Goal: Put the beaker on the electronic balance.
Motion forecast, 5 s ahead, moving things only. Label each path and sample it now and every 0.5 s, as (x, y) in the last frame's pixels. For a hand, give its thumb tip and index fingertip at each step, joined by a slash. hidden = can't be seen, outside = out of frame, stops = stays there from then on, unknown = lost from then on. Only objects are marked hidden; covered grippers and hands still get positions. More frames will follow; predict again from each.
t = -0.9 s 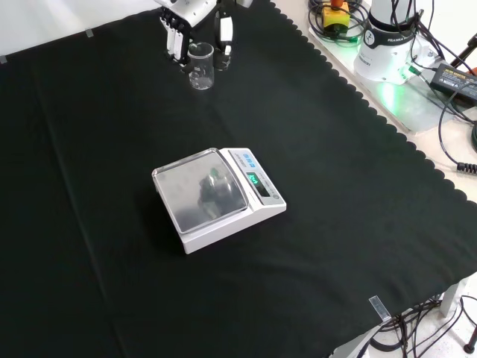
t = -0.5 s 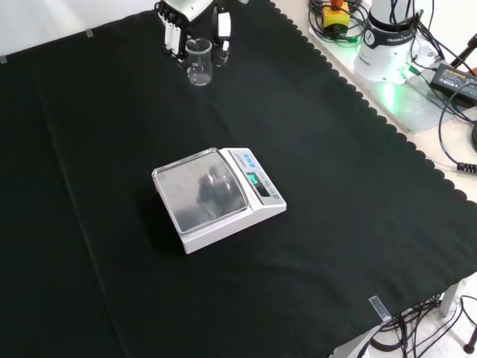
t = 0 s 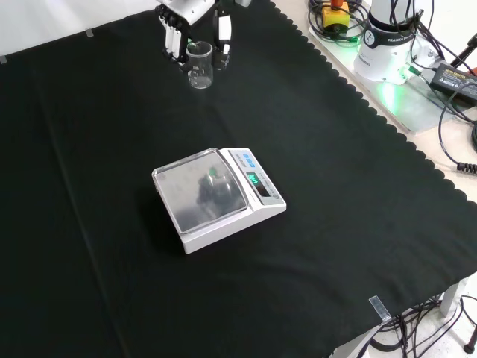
clear glass beaker: (200, 65) (197, 85) (188, 115) (185, 158) (197, 183) (197, 182) (198, 180) (198, 177) (196, 175) stops
white five-fingered robot hand: (219, 65)/(186, 68) (216, 85)/(183, 89) (208, 115)/(174, 121) (203, 156)/(172, 168) (215, 181)/(187, 194) (216, 181)/(188, 194) (217, 184)/(189, 195) (215, 180)/(190, 190) (212, 176)/(188, 184) (223, 174)/(180, 185) (228, 151)/(177, 163)

